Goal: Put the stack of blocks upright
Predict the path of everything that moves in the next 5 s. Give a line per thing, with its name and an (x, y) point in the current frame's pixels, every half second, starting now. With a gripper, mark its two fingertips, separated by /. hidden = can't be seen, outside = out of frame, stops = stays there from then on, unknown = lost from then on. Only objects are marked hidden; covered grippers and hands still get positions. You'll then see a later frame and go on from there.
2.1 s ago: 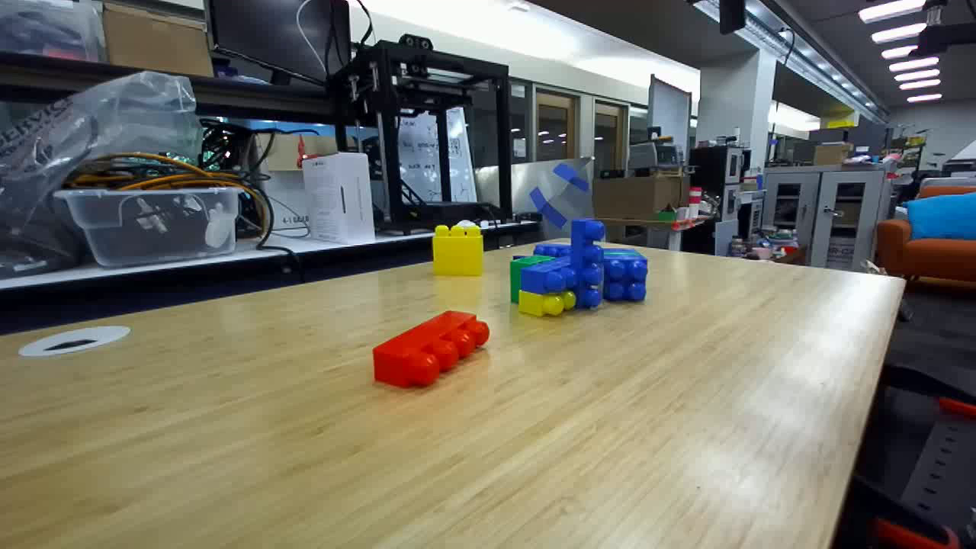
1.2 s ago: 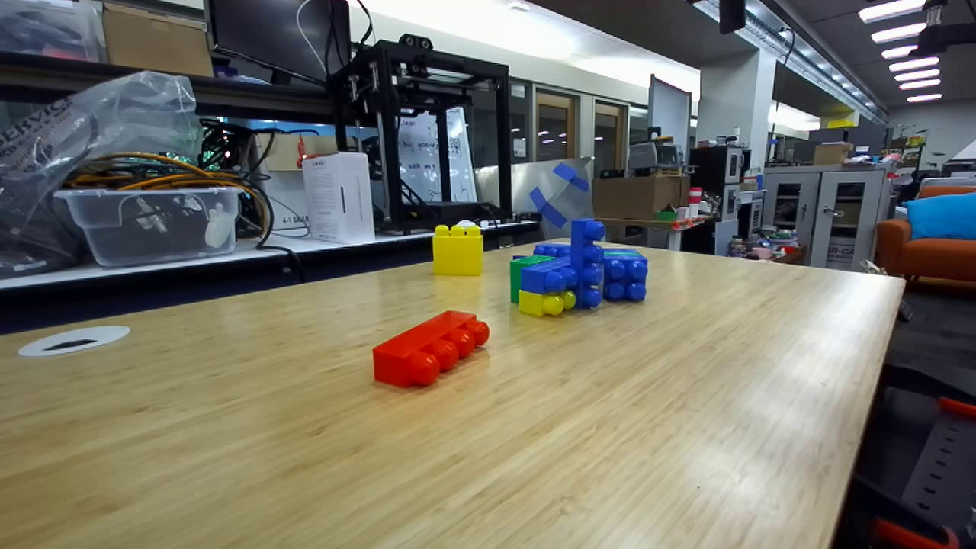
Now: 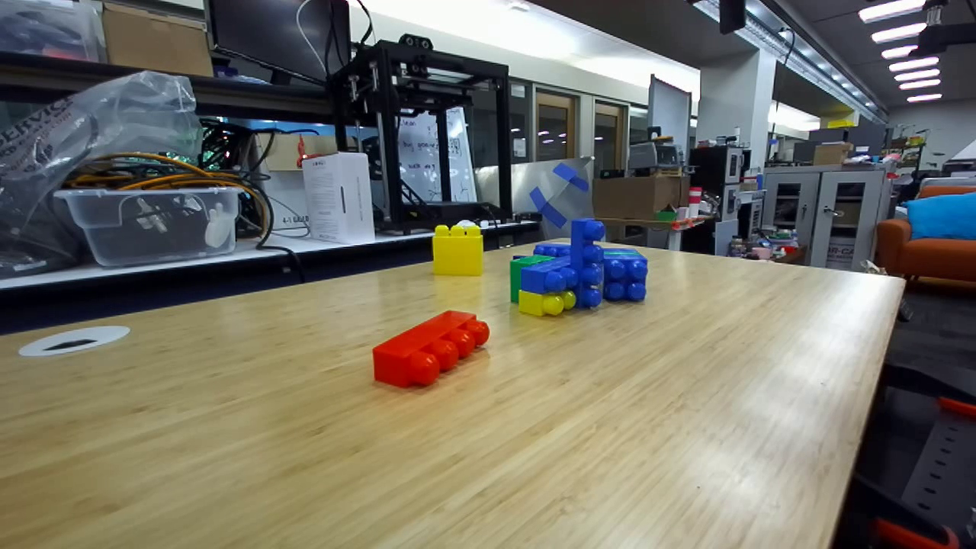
gripper: (728, 30)/(701, 1) (728, 30)/(701, 1) (728, 30)/(701, 1) (698, 56)/(670, 27) (617, 116)/(580, 84) (573, 144)/(565, 112) (540, 175)/(559, 156) (532, 197)/(568, 185) (530, 195)/(566, 182) (512, 232)/(555, 224) (505, 271)/(558, 262)

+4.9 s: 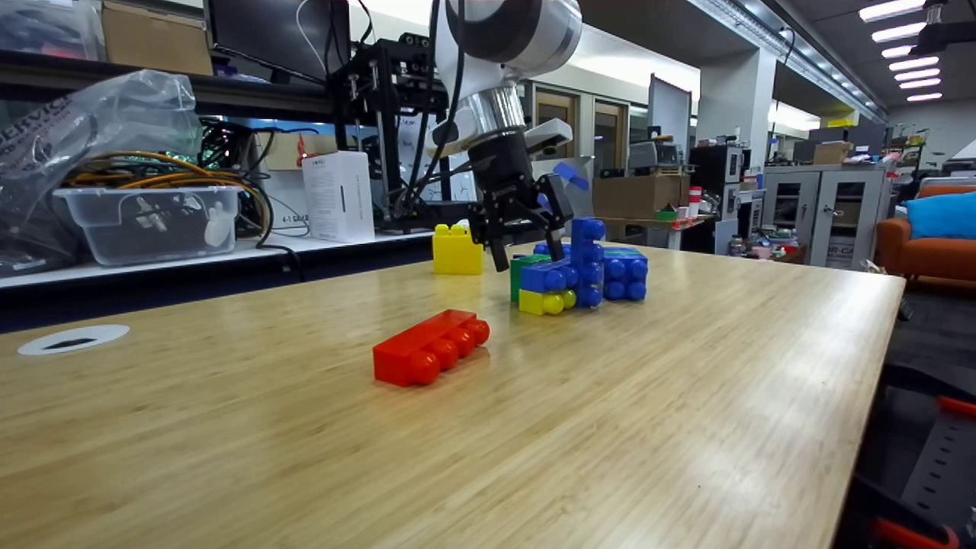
long blue block: (584, 262) (584, 262) (584, 262) (581, 259) (590, 235) (633, 188) (649, 195) (651, 203) (639, 217) (634, 229) (627, 234)
short blue block: (549, 278) (549, 278) (549, 278) (547, 274) (552, 246) (592, 208) (615, 218) (624, 227) (615, 237) (612, 252) (610, 259)
joined yellow and green blocks: (543, 297) (543, 297) (543, 298) (543, 296) (553, 273) (604, 239) (630, 247) (640, 255) (630, 266) (627, 280) (625, 286)
small green block: (531, 279) (531, 279) (530, 279) (525, 280) (512, 283) (503, 297) stops
gripper: (504, 271)/(556, 262) (508, 272)/(563, 261) (519, 286)/(575, 276) (521, 287)/(560, 282) (524, 253)/(564, 242) (572, 220)/(613, 192) (601, 238)/(635, 197) (610, 251)/(637, 205) (596, 259)/(623, 213) (596, 277)/(622, 230) (596, 282)/(622, 235)

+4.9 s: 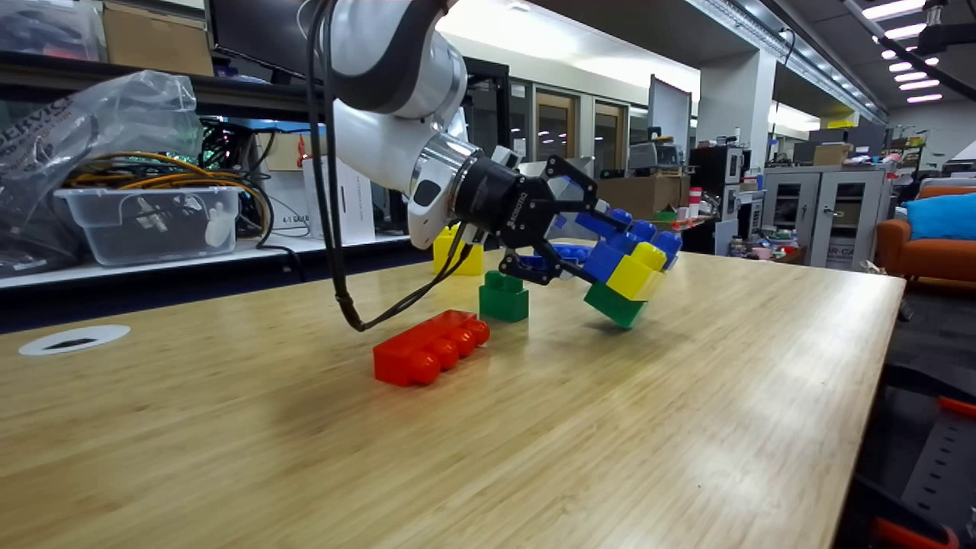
long blue block: (633, 233) (610, 238) (603, 257) (601, 265) stops
gripper: (597, 281)/(622, 235) (589, 288)/(621, 229) (581, 294)/(619, 222) (580, 294)/(618, 223) (528, 284)/(579, 226) (480, 237)/(543, 198) (468, 239)/(527, 214) (468, 239)/(526, 214) (468, 239)/(526, 214) (448, 226)/(489, 207) (471, 231)/(486, 223)

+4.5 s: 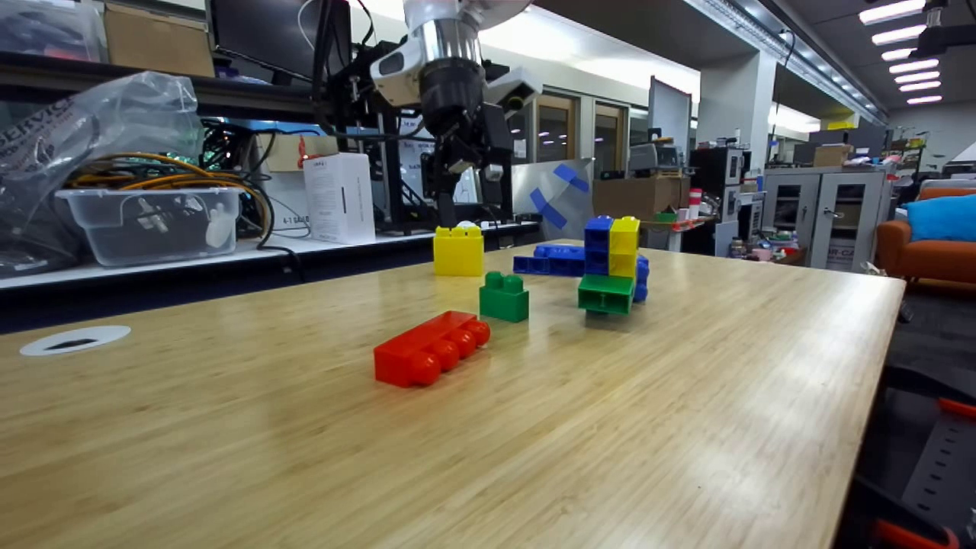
gripper: (449, 227)/(492, 206) (468, 230)/(485, 221) (500, 238)/(501, 237) (531, 240)/(527, 245) (556, 246)/(552, 254) (566, 253)/(563, 261) (566, 247)/(564, 258) (574, 235)/(573, 247) (576, 261)/(572, 275) (563, 282)/(558, 292) (551, 283)/(549, 292)

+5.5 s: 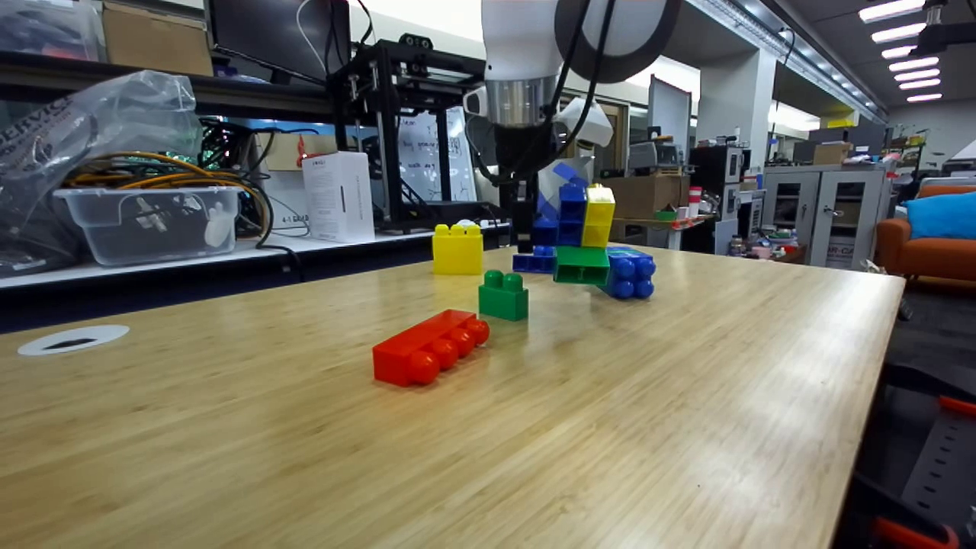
long blue block: (564, 229) (561, 246) (557, 263) (551, 269) (540, 259) (534, 256) (513, 274) (484, 278) (468, 221) (496, 198) (499, 212)
short blue block: (573, 215) (572, 228) (571, 241) (563, 257) (536, 292) (525, 307) stops
joined yellow and green blocks: (589, 241) (589, 253) (590, 265) (589, 275) (589, 286) stops
small green block: (503, 297) (498, 299) (493, 300) (483, 300) (451, 300) (438, 300) stops
gripper: (525, 238)/(524, 252) (518, 273)/(519, 286) (520, 298)/(521, 308) (523, 274)/(524, 288) (508, 254)/(507, 271) (508, 254)/(506, 272) (473, 266)/(473, 282) (446, 293)/(447, 307) (424, 236)/(427, 239) (463, 216)/(473, 212) (471, 231)/(482, 227)

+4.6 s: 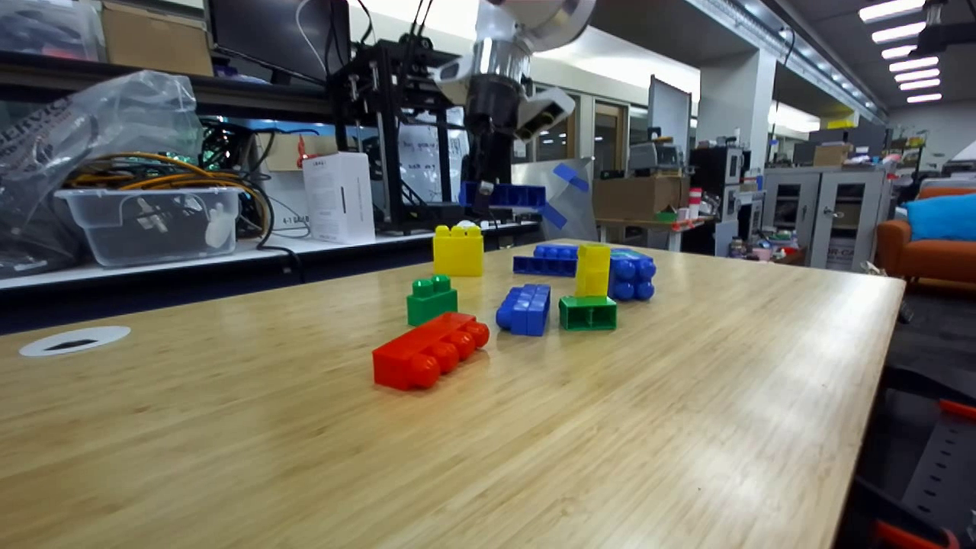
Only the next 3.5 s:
long blue block: (503, 195) (498, 217) (492, 238) (487, 259) (490, 273) (493, 285) stops
gripper: (470, 217)/(480, 213) (469, 237)/(479, 234) (463, 266)/(473, 265) (460, 280)/(471, 281) (464, 291)/(478, 294) (451, 271)/(479, 274) (448, 198)/(473, 198) (505, 155)/(516, 150)

